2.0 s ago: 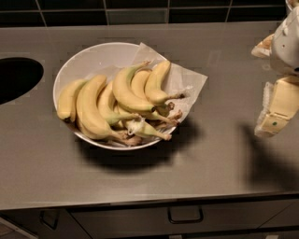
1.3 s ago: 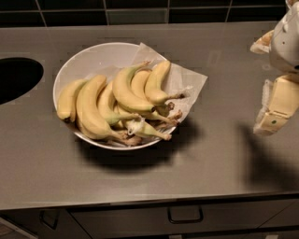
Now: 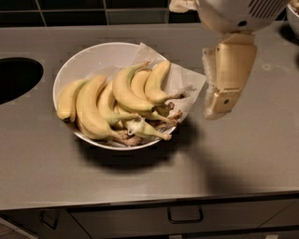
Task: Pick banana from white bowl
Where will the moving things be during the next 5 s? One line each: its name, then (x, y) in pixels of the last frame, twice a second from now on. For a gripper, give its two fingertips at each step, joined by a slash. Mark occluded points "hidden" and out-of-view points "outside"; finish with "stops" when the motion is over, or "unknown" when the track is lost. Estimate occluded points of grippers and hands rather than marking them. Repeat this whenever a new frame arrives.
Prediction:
robot gripper: (211, 117)/(171, 8) (179, 102)/(155, 7) (135, 85)/(143, 7) (126, 83)/(141, 9) (113, 84)/(135, 12) (77, 77)/(120, 16) (53, 72)/(109, 17) (56, 74)/(113, 20) (68, 81)/(129, 27) (77, 90)/(138, 35) (86, 103)/(143, 49)

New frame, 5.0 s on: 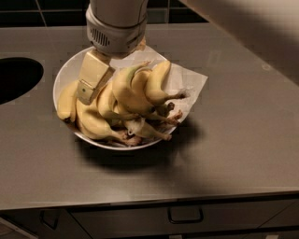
yellow banana with dark tip: (129, 90) (129, 90) (129, 90) (129, 90) (129, 90) (129, 90) (129, 90) (129, 90) (129, 90) (130, 86) (131, 77)
robot gripper: (86, 103)/(143, 49) (94, 109)/(145, 59) (96, 111)/(138, 65) (96, 112)/(139, 66) (100, 112)/(141, 67) (109, 111)/(151, 68) (114, 112)/(156, 73) (113, 116)/(154, 82) (111, 115)/(146, 89) (117, 105)/(140, 88) (122, 96)/(143, 79)

